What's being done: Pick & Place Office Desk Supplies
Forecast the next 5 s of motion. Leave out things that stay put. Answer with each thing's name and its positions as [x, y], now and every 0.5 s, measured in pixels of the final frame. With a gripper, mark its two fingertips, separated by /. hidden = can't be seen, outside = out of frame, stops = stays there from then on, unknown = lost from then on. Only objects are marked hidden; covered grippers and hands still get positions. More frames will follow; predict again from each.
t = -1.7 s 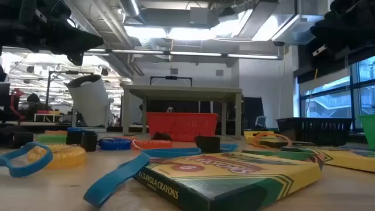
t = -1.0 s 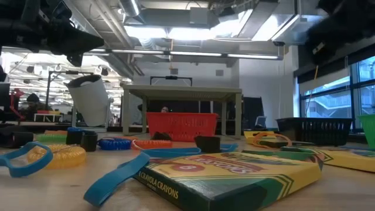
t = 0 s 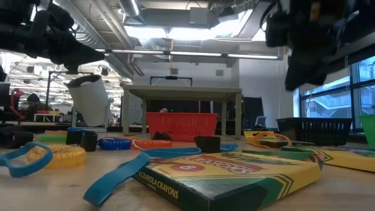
orange rubber band: [272, 140] [272, 140] [272, 140] [272, 140] [272, 140] [272, 141] [269, 139] [257, 128] [249, 127] [243, 108] [262, 83]
yellow crayon box: [274, 141] [274, 141] [274, 141] [274, 141] [274, 141] [273, 141] [270, 141] [264, 140] [260, 141] stops
robot's right gripper: [287, 86]/[287, 91] [269, 114]/[272, 116] [267, 129]/[270, 130] [268, 130]/[271, 131] [265, 128]/[270, 131] [270, 142]/[275, 143] [271, 142]/[271, 142] [246, 112]/[246, 112] [243, 102]/[243, 102] [233, 120]/[233, 120] [219, 101]/[219, 101]

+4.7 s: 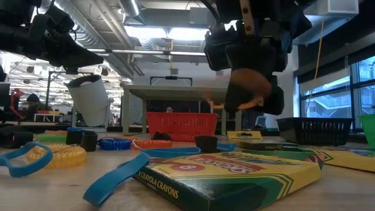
orange rubber band: [237, 92] [279, 76] [320, 61] hidden hidden hidden hidden hidden hidden hidden hidden
robot's left gripper: [103, 62]/[103, 62] [104, 62]/[103, 62] [103, 63]/[103, 63] [103, 64]/[103, 64] [103, 64]/[103, 64] [104, 62]/[103, 62] [103, 61]/[103, 61] [102, 60]/[102, 60] [102, 60]/[102, 60] [102, 60]/[102, 60] [104, 48]/[104, 48]
robot's right gripper: [229, 110]/[229, 110] [232, 83]/[232, 83] [307, 64]/[307, 64] outside outside outside outside outside outside outside [348, 69]/[342, 78]

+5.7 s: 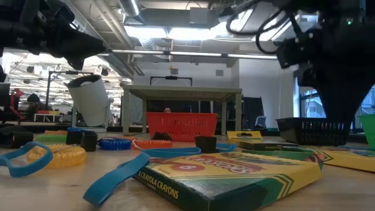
blue rubber band: [357, 149] [357, 149] [357, 149] [357, 149] [330, 133] [333, 89] [359, 72] hidden hidden hidden hidden
robot's right gripper: [344, 123]/[332, 124] [351, 150]/[337, 147] [348, 156]/[336, 153] [350, 160]/[349, 160] [313, 124]/[313, 124] [321, 79]/[321, 79] outside outside outside outside outside

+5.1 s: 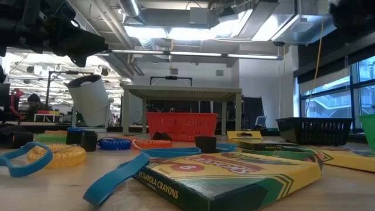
robot's right gripper: outside [298, 75]/[299, 77] [250, 96]/[253, 99] [238, 128]/[239, 128] [238, 128]/[239, 129] [242, 141]/[243, 141] [245, 135]/[246, 136] [245, 126]/[246, 128] [246, 128]/[246, 131] [244, 133]/[245, 137] [246, 140]/[245, 143]

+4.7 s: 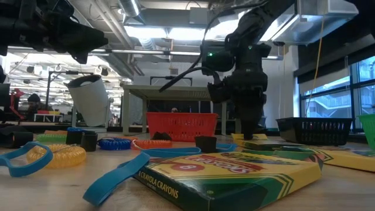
yellow crayon box: [264, 142] [259, 141] [253, 131] [257, 106] [278, 77] [301, 81] [314, 101] [315, 108] [318, 116] [312, 119] [314, 132]
robot's right gripper: [246, 139]/[246, 143] [245, 141]/[245, 141] [239, 119]/[239, 119] [248, 83]/[248, 83] [275, 56]/[275, 56] [301, 62]/[301, 62] [311, 84]/[311, 84] [306, 85]/[306, 85] [311, 99]/[311, 99] [301, 102]/[301, 102] [309, 126]/[310, 126]

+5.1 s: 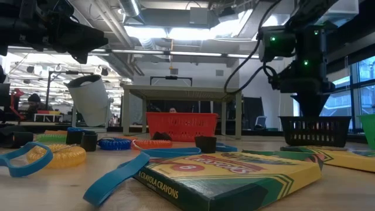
orange rubber band: [60, 133] [60, 133] [60, 133] [60, 133] [60, 133] [60, 133] [60, 133] [61, 134] [75, 130] [79, 129] [82, 125]
blue rubber band: [80, 132] [80, 132] [80, 132] [80, 132] [80, 132] [83, 133] [89, 135] [90, 135] [80, 135] [72, 134] [71, 134]
robot's left gripper: [108, 41]/[104, 36] [108, 41]/[104, 36] [113, 30]/[109, 23] [90, 80]/[87, 78] [80, 108]/[75, 109] [72, 127]/[66, 130] [89, 124]/[79, 129] [84, 138]/[71, 145] [96, 135]/[92, 137] [91, 137]/[91, 137] [96, 126]/[96, 126]
robot's right gripper: [307, 127]/[309, 126] [305, 119]/[309, 117] [279, 78]/[282, 78] [281, 35]/[284, 39] [294, 8]/[296, 15] [299, 20]/[299, 26] [303, 16]/[303, 23] [305, 8]/[304, 16] [300, 4]/[300, 13] outside/[300, 7] outside/[299, 7]

